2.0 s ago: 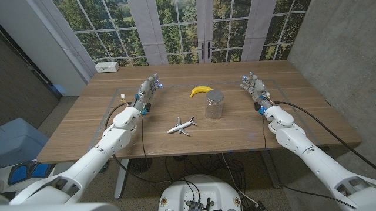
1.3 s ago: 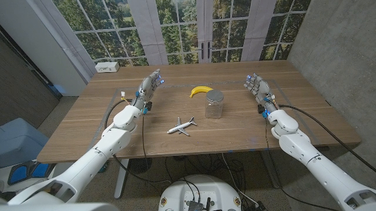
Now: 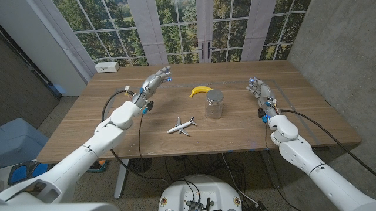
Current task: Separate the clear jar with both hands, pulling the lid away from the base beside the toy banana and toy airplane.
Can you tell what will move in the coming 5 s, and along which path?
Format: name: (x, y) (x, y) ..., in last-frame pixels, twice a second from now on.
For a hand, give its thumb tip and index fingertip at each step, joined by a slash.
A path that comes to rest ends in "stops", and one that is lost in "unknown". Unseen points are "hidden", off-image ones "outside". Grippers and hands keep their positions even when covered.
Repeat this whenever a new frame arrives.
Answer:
left robot hand: (170, 73)/(170, 67) (176, 77)/(176, 69) (182, 82)/(181, 71) (188, 89)/(186, 73) (192, 98)/(191, 80) (194, 103)/(195, 84) (196, 106)/(199, 88) (199, 108)/(201, 90) (202, 109)/(204, 91) (205, 109)/(206, 92) (208, 109)/(209, 93)
right robot hand: (247, 88)/(251, 79) (248, 87)/(251, 79) (248, 86)/(251, 78) (248, 86)/(252, 77) (249, 87)/(253, 78) (250, 87)/(254, 79) (251, 87)/(255, 79) (252, 88)/(256, 79) (253, 88)/(256, 79) stops

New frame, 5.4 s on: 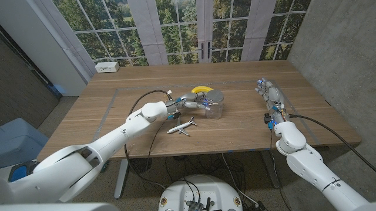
clear plastic jar: (214, 107) (214, 104) (214, 103) (215, 99) (216, 95) (216, 93) stops
silver jar lid: (215, 96) (214, 93) (213, 91) (215, 87) (216, 83) (217, 82) stops
left robot hand: (210, 108)/(210, 93) (209, 106)/(210, 93) (211, 104)/(210, 92) (213, 100)/(212, 87) (213, 97)/(212, 83) (213, 97)/(213, 81) stops
right robot hand: (255, 89)/(259, 81) (255, 89)/(259, 80) (255, 88)/(259, 80) (256, 88)/(260, 80) (257, 87)/(260, 78) (256, 86)/(256, 76) (253, 84)/(249, 76) (244, 79)/(246, 72) (235, 74)/(242, 69) (229, 73)/(239, 67) (224, 73)/(236, 66)

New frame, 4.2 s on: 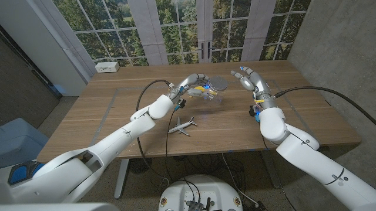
right robot hand: (231, 72)/(240, 68) (227, 73)/(237, 67) (222, 74)/(233, 67) (217, 77)/(229, 68) (215, 80)/(226, 70) (213, 82)/(224, 71) (213, 84)/(222, 73) (212, 85)/(219, 76) (212, 85)/(218, 76) stops

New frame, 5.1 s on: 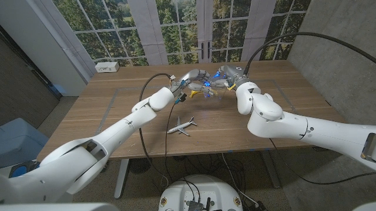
clear plastic jar: (215, 88) (216, 89) (217, 90) (219, 90) (220, 90) (223, 87) (226, 86) (223, 84) (220, 83) (218, 82) (217, 82)
silver jar lid: (219, 80) (219, 79) (218, 79) (218, 79) (218, 77) (222, 76) (228, 75) (228, 73) (226, 71) stops
left robot hand: (212, 94)/(212, 77) (211, 95)/(212, 76) (210, 96)/(212, 76) (210, 97)/(212, 75) (211, 95)/(214, 74) (214, 89)/(218, 73) (216, 89)/(221, 72) (219, 90)/(220, 71) (220, 89)/(218, 71) (220, 87)/(216, 69) (220, 87)/(215, 69)
right robot hand: (210, 84)/(215, 75) (210, 87)/(213, 75) (210, 90)/(210, 75) (211, 92)/(209, 76) (213, 91)/(210, 75) (217, 88)/(217, 75) (224, 84)/(225, 75) (225, 80)/(225, 73) (224, 77)/(223, 71) stops

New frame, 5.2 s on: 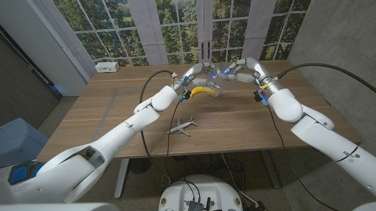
right robot hand: (223, 77)/(223, 72) (227, 75)/(222, 69) (227, 70)/(226, 66) (226, 66)/(233, 63) (225, 66)/(235, 62) (222, 69)/(232, 64) (218, 71)/(229, 66) (216, 73)/(227, 67) (217, 74)/(225, 66) (220, 77)/(223, 65) (224, 81)/(222, 64)

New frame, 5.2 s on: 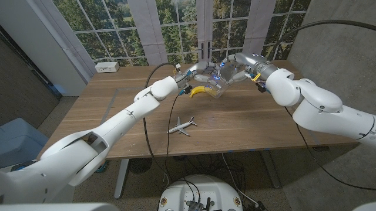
clear plastic jar: (219, 83) (219, 82) (219, 82) (218, 81) (214, 78) (209, 77) (203, 78) (196, 82) (189, 85) (182, 88) (175, 90)
silver jar lid: (227, 72) (227, 73) (230, 65) (235, 60) (239, 59) (241, 61) (242, 64) (240, 71) (238, 79) (235, 85) (233, 89)
left robot hand: (218, 85)/(217, 67) (218, 83)/(217, 66) (219, 84)/(218, 66) (220, 84)/(216, 66) (218, 83)/(212, 65) (213, 82)/(206, 66) (206, 84)/(200, 70) (201, 86)/(194, 74) (195, 89)/(188, 79) (188, 90)/(180, 81) (181, 91)/(173, 84)
right robot hand: (227, 83)/(222, 64) (227, 86)/(221, 64) (228, 77)/(226, 54) (230, 71)/(232, 47) (233, 70)/(238, 47) (235, 71)/(241, 49) (237, 73)/(243, 54) (235, 77)/(240, 62) (233, 82)/(237, 71) (230, 87)/(234, 77) (228, 91)/(232, 81)

